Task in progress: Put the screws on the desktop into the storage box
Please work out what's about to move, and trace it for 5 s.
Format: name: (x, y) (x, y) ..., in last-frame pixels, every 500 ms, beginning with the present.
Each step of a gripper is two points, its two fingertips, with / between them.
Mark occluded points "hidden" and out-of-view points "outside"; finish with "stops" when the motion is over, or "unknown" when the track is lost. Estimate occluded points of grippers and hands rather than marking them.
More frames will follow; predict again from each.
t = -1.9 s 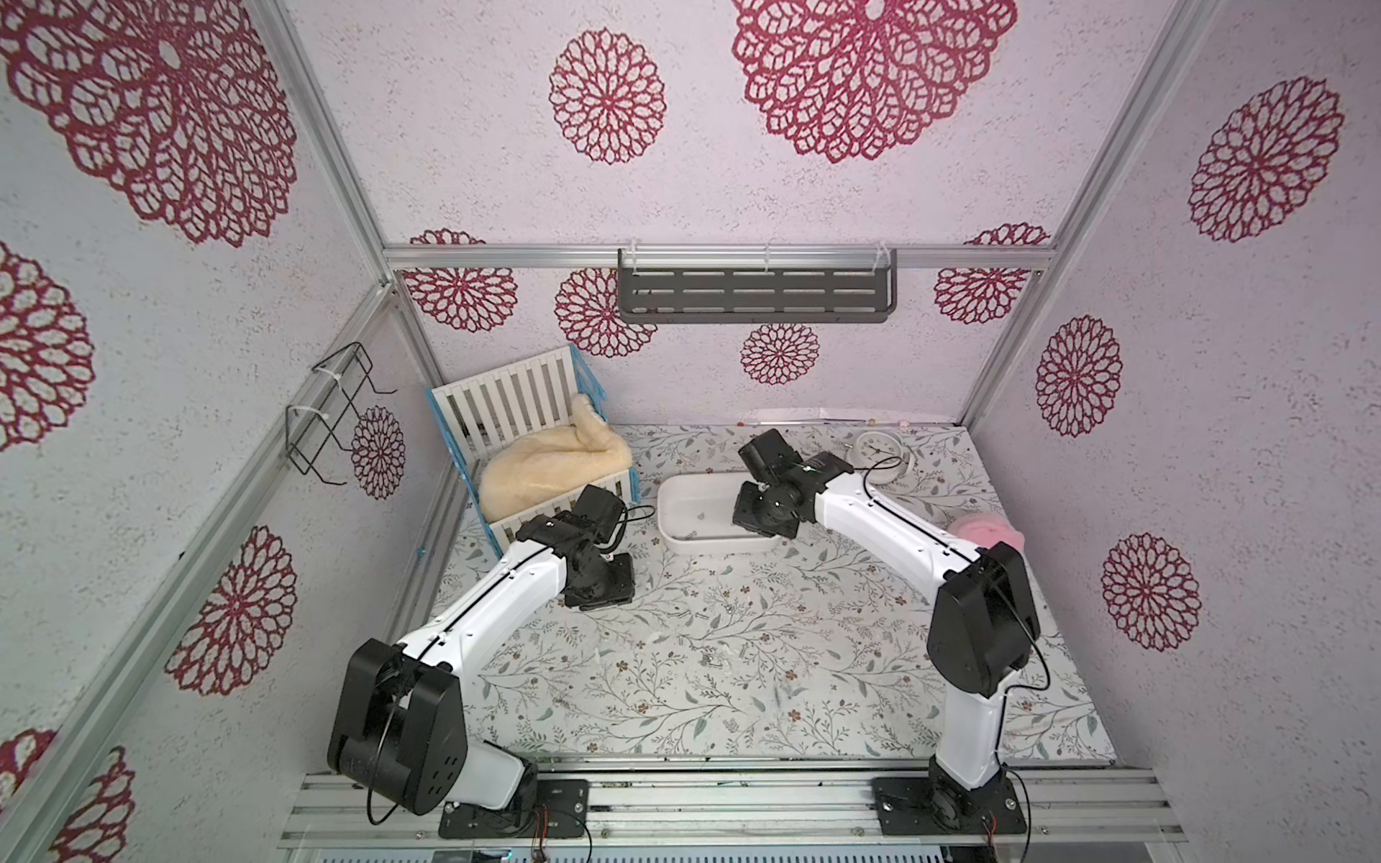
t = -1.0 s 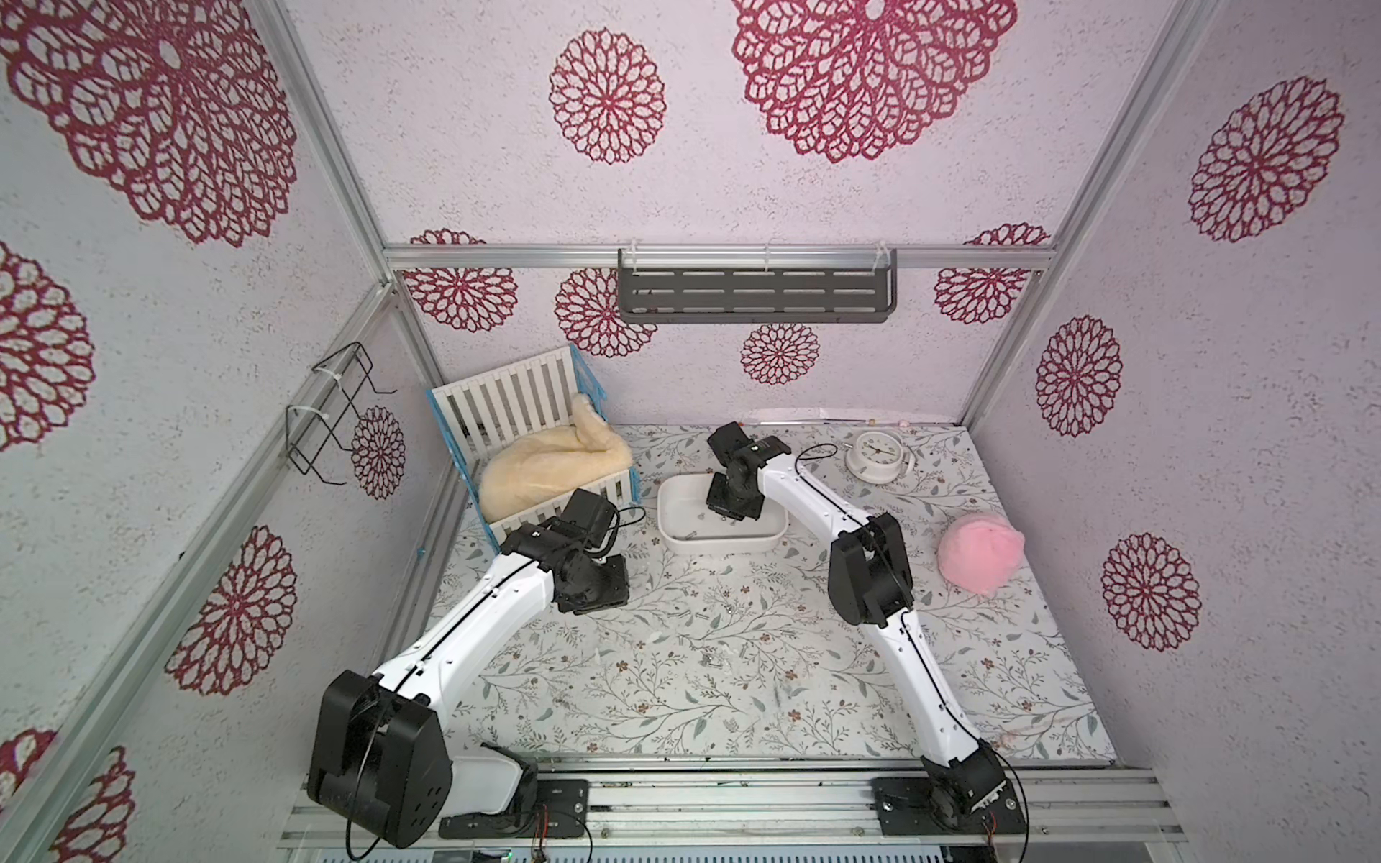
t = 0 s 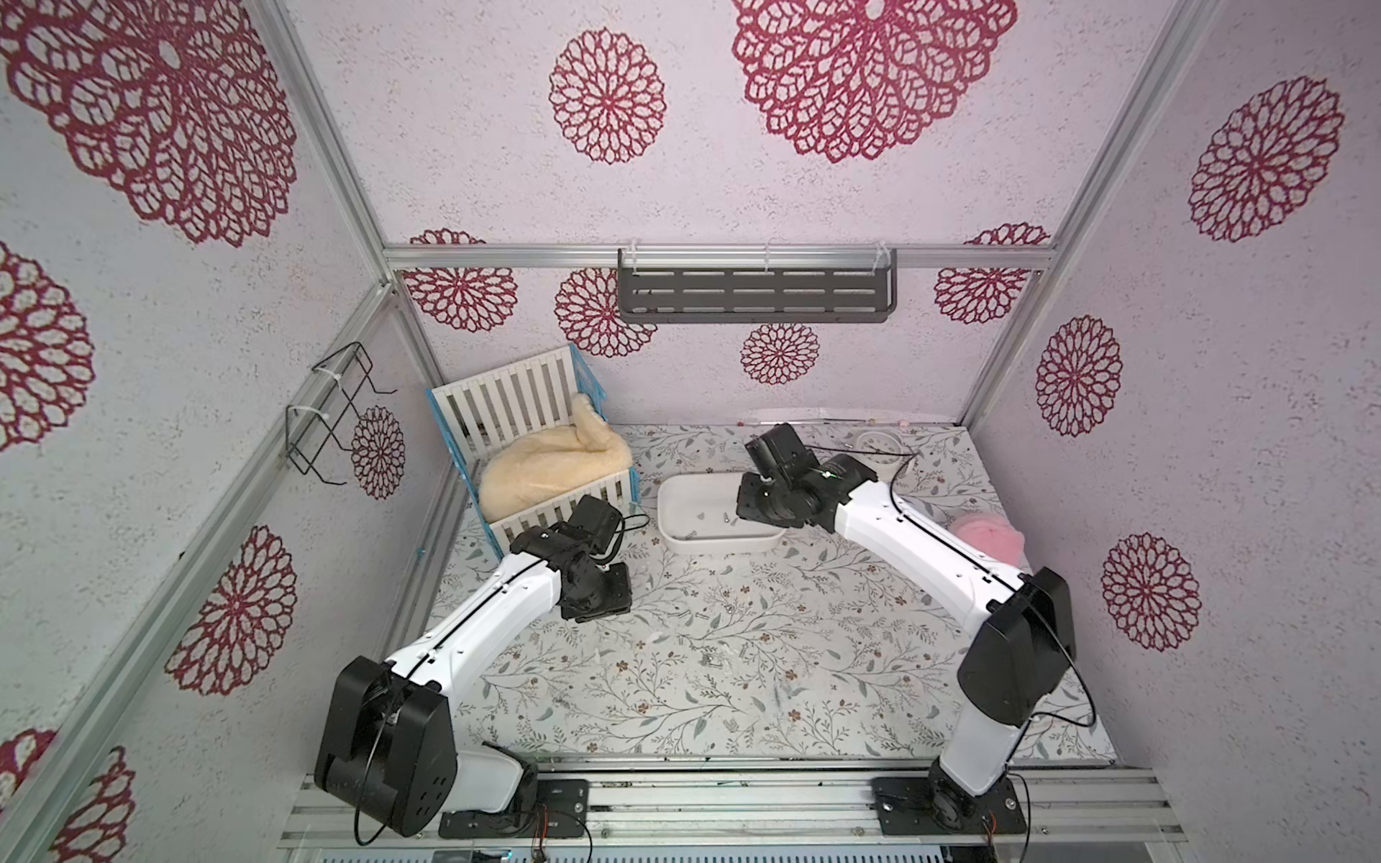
left gripper: (593, 611)/(606, 608) (621, 602)/(634, 600) (658, 578)/(671, 576) (675, 589)/(688, 587) (678, 589)/(687, 587) (678, 589)/(684, 587) (672, 593)/(679, 590) (669, 581)/(676, 579) (677, 535)/(683, 533) (682, 505)/(688, 503) (684, 512)/(690, 510)
right gripper: (757, 513)/(770, 518) (814, 559)/(826, 563) (822, 563)/(835, 567) (835, 567)/(848, 572) (843, 569)/(856, 573) (844, 570)/(857, 574) (842, 568)/(855, 572) stops

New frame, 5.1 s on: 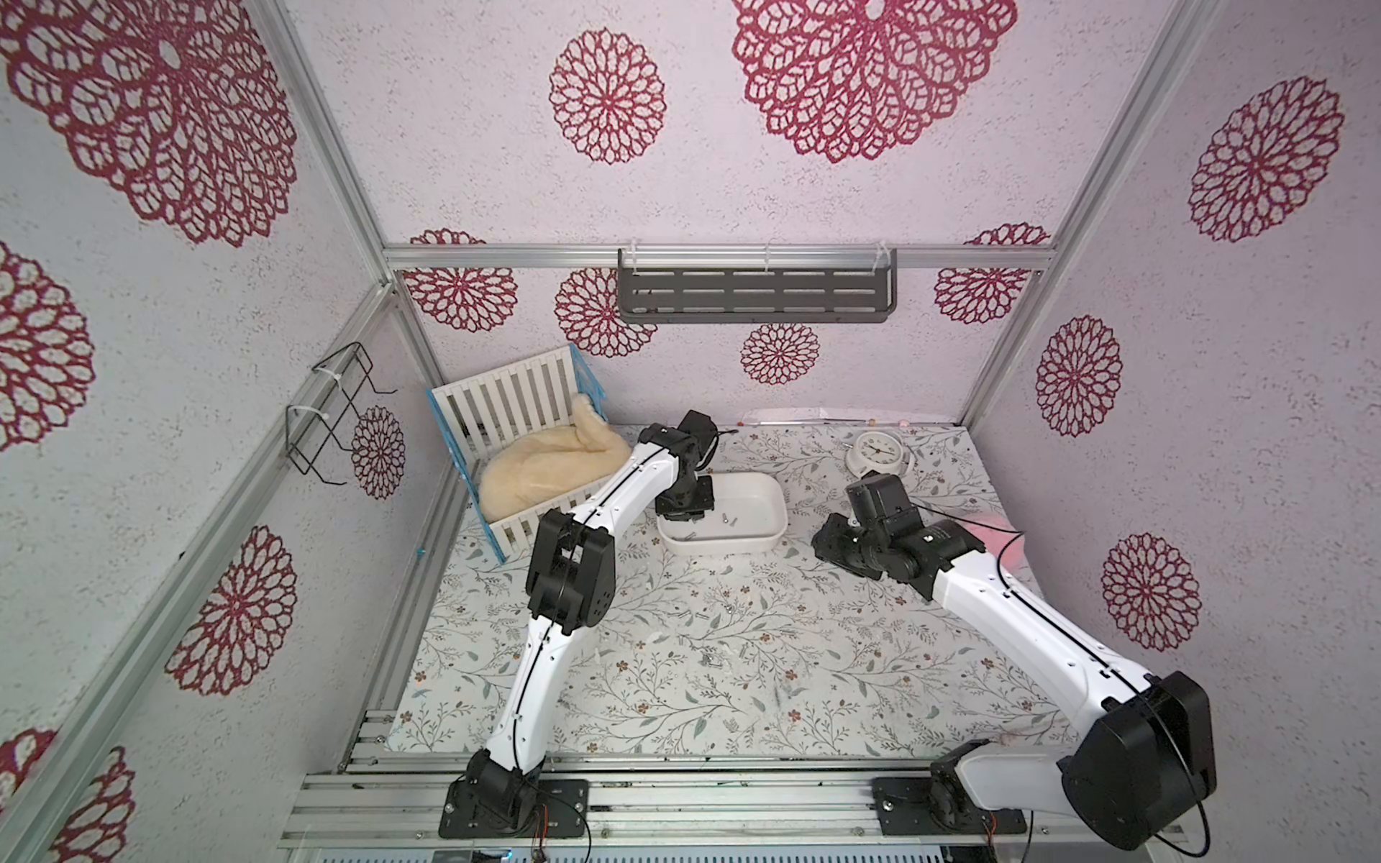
left gripper: (684, 513)/(690, 511) (680, 513)/(693, 511) (639, 503)/(652, 501) (608, 572)/(621, 570) (606, 586)/(619, 583) stops
right gripper: (835, 561)/(848, 565) (835, 561)/(848, 565) (803, 583)/(816, 587) (798, 604)/(811, 608) (796, 615)/(809, 616) (795, 621)/(808, 618) (794, 625)/(807, 621) (796, 629)/(807, 623) (796, 632)/(808, 626) stops

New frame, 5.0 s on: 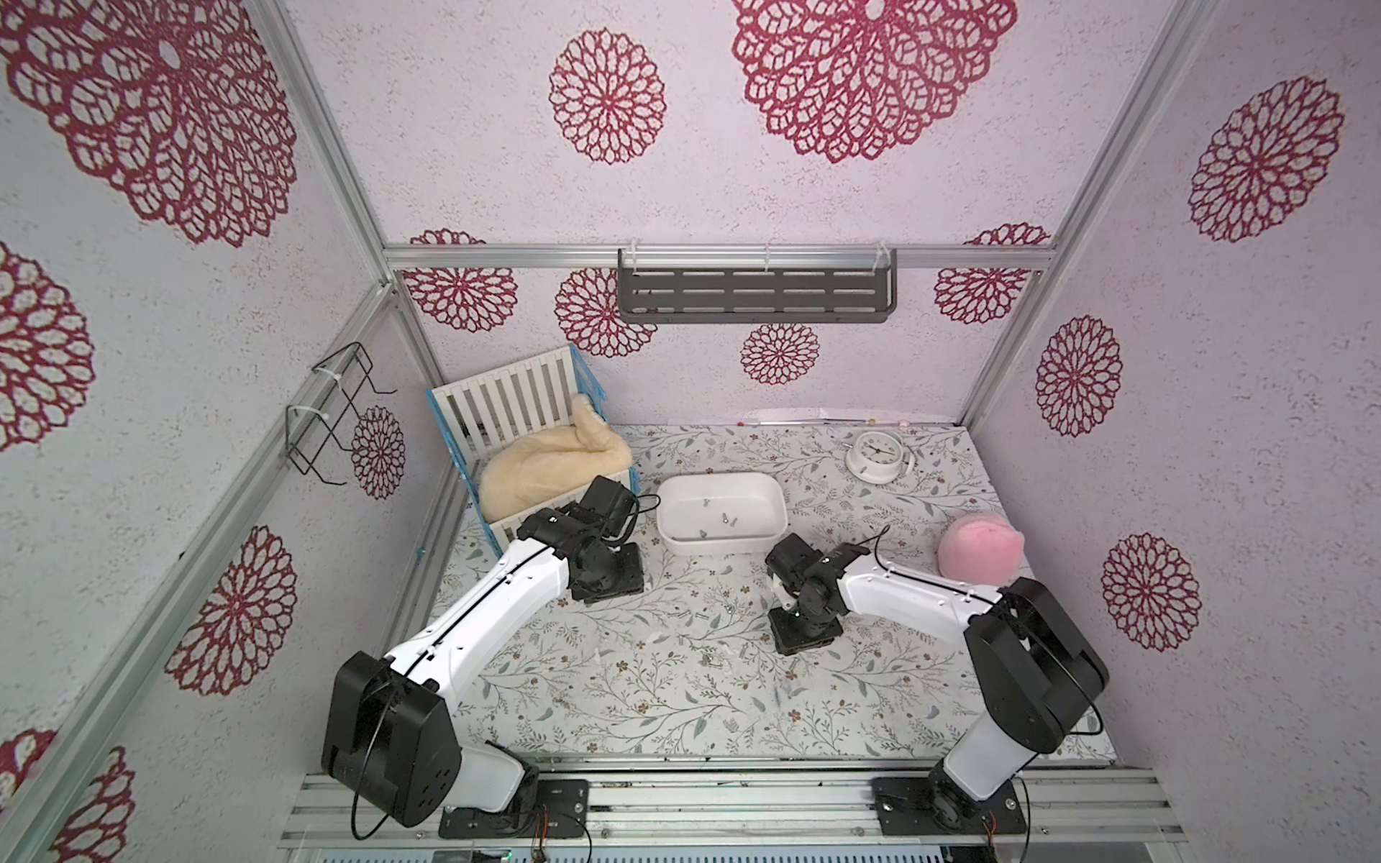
small metal screw: (783, 658) (783, 658) hidden hidden hidden hidden hidden hidden (738, 513) stops
right gripper: (798, 641)/(811, 636) (799, 649)/(812, 649) (783, 658)/(795, 656) (781, 658)/(787, 658) (776, 650)/(783, 648) (755, 587)/(762, 584) (730, 515)/(737, 515) (732, 508)/(743, 506) (728, 495)/(741, 492) (743, 503)/(756, 501) (777, 535)/(790, 535)

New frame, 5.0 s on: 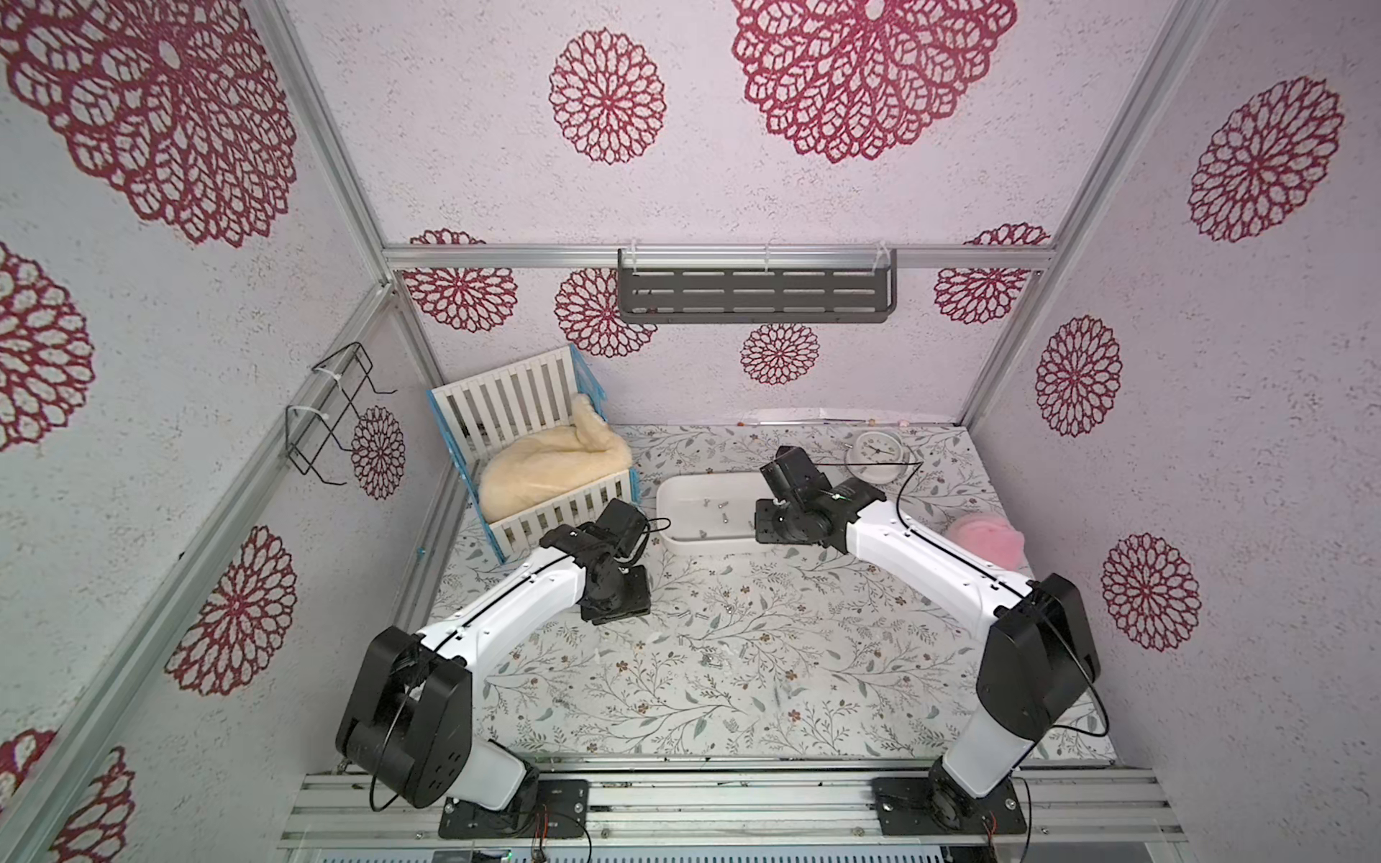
small metal screw: (675, 634) (675, 634) hidden hidden hidden hidden hidden hidden hidden hidden (684, 526)
left gripper: (611, 615)/(624, 613) (644, 624)/(657, 621) (660, 633)/(673, 631) (670, 634)/(681, 632) (673, 634)/(679, 632) (672, 631)/(678, 628) (674, 612)/(681, 609) (673, 548)/(679, 546) (670, 509)/(679, 507) (669, 504)/(681, 502) (643, 527)/(656, 525)
right gripper: (777, 535)/(790, 535) (795, 547)/(808, 549) (813, 547)/(826, 549) (823, 551)/(836, 553) (827, 552)/(840, 554) (829, 552)/(842, 554) (829, 552)/(842, 554) (834, 550)/(847, 553) (837, 550)/(850, 554) (836, 553)/(848, 557) (817, 562)/(830, 565)

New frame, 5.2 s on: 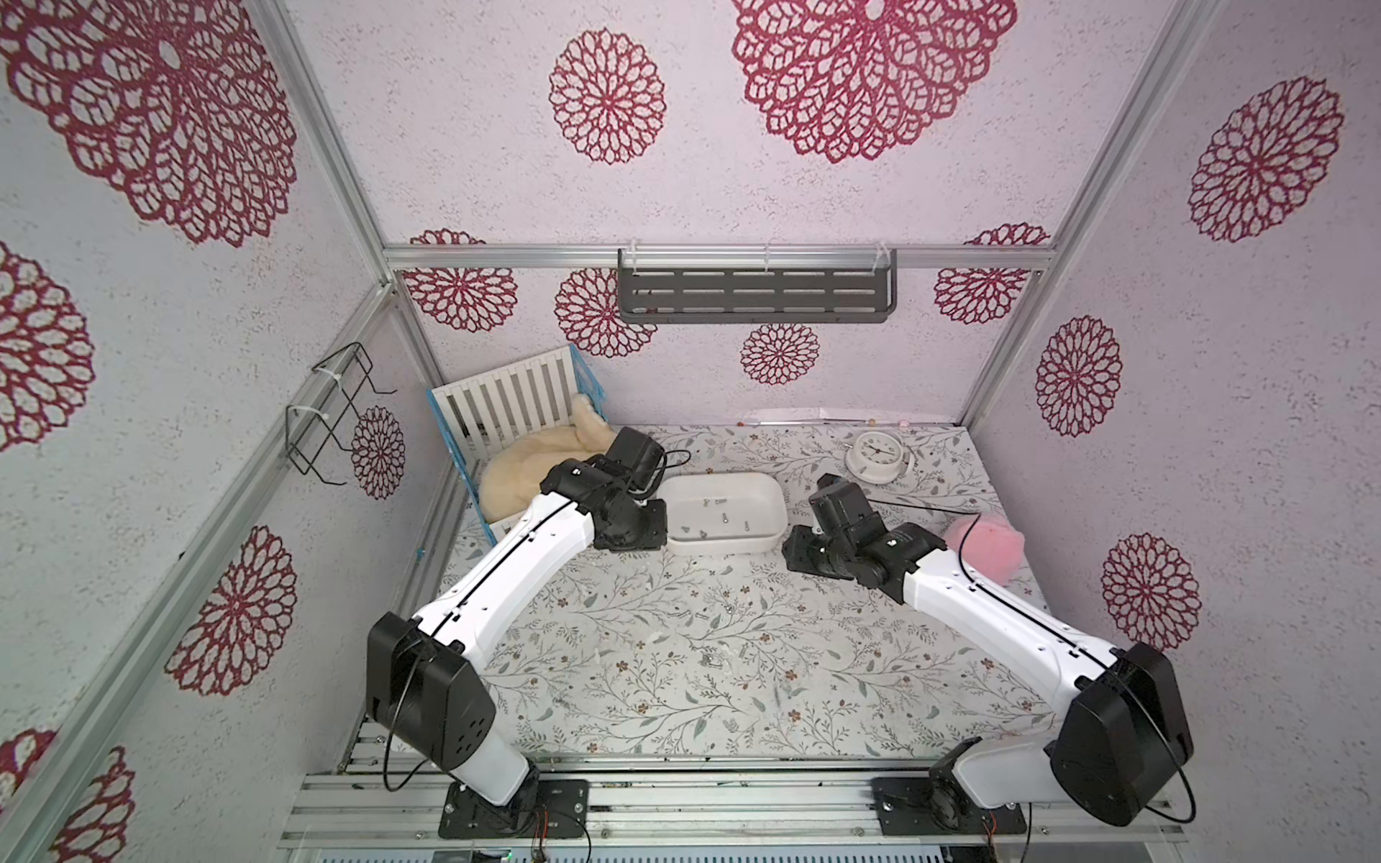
left gripper: (626, 544)/(639, 542) (621, 624)/(634, 621) (613, 617)/(626, 615) (598, 619)/(611, 617) stops
right gripper: (805, 567)/(818, 570) (779, 611)/(792, 613) (749, 649)/(762, 654) (749, 658)/(762, 662) (747, 654)/(759, 658) (747, 651)/(756, 654) (747, 649)/(753, 652) (753, 644)/(759, 646) (767, 614)/(775, 618) (764, 596)/(776, 601) (745, 630)/(758, 629)

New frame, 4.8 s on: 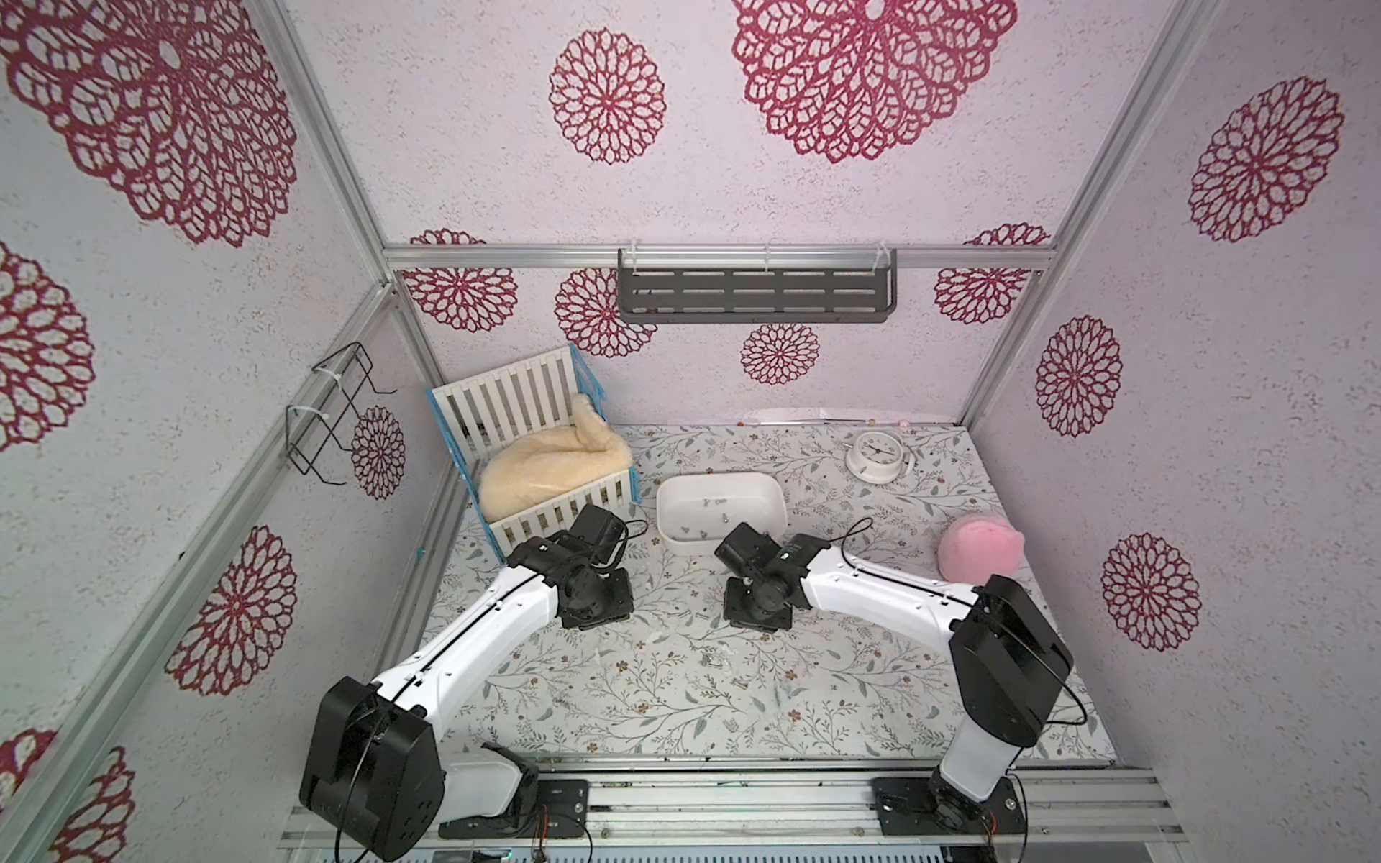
right gripper: (749, 619)/(762, 621) (740, 645)/(753, 641) (742, 669)/(754, 662) (739, 682)/(749, 676) (736, 686)/(742, 682) (736, 686)/(742, 682) (729, 658)/(736, 654) (726, 561)/(732, 559) (728, 500)/(735, 498) (747, 498)/(753, 498) (742, 498)/(755, 498)

